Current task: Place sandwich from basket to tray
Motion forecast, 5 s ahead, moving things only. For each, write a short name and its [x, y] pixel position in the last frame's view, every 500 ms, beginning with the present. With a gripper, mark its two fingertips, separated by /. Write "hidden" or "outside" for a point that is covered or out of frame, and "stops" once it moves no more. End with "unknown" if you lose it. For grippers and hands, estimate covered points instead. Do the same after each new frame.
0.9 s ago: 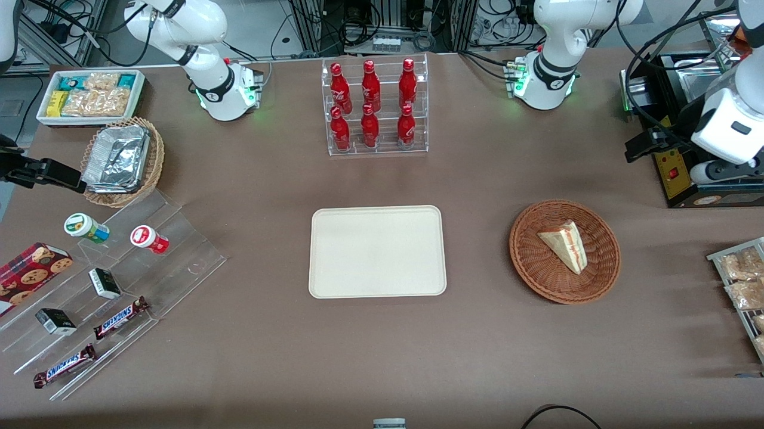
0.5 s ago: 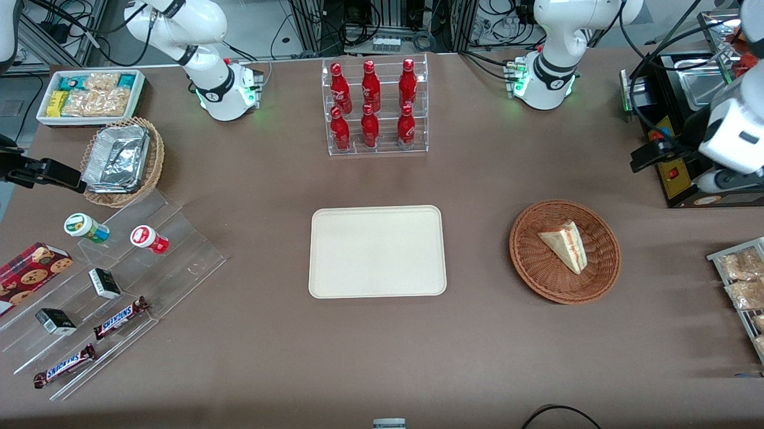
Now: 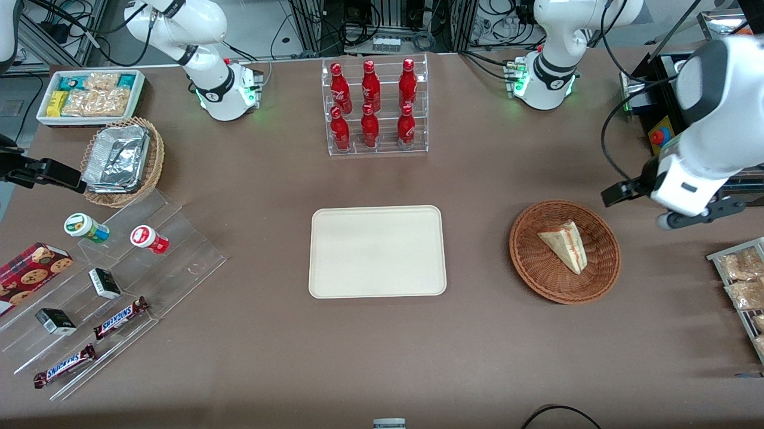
triangular sandwich: [566, 244] [566, 244] [566, 244] [566, 244] [566, 244] [564, 244] [548, 243] [505, 240] [452, 236] [420, 238] [408, 244]
gripper: [607, 203]/[647, 192] [580, 234]/[610, 217] [567, 241]/[592, 221] [560, 238]/[584, 218] [560, 239]/[575, 224] [560, 235]/[566, 229] [547, 231]/[552, 228] [501, 221]/[507, 219] [449, 214]/[455, 213] [423, 222]/[428, 222] [409, 229]/[414, 229]

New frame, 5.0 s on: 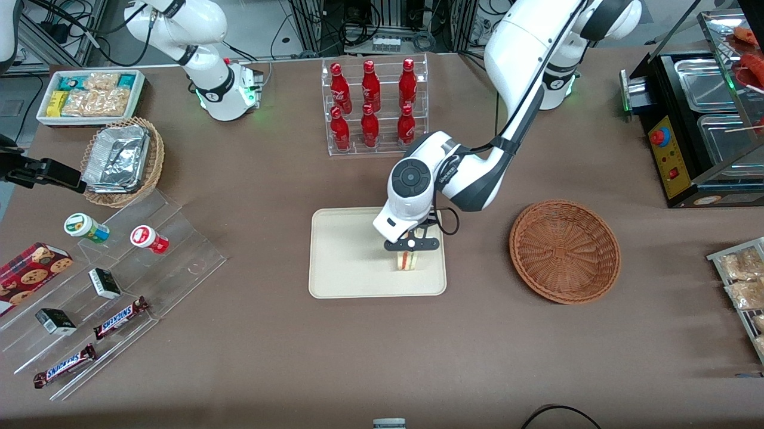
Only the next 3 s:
gripper: [408, 229]/[414, 229] [407, 230]/[413, 229] [402, 233]/[420, 232] [391, 235]/[423, 232] [405, 238]/[440, 233] [478, 251]/[516, 243] [560, 235]/[602, 229]

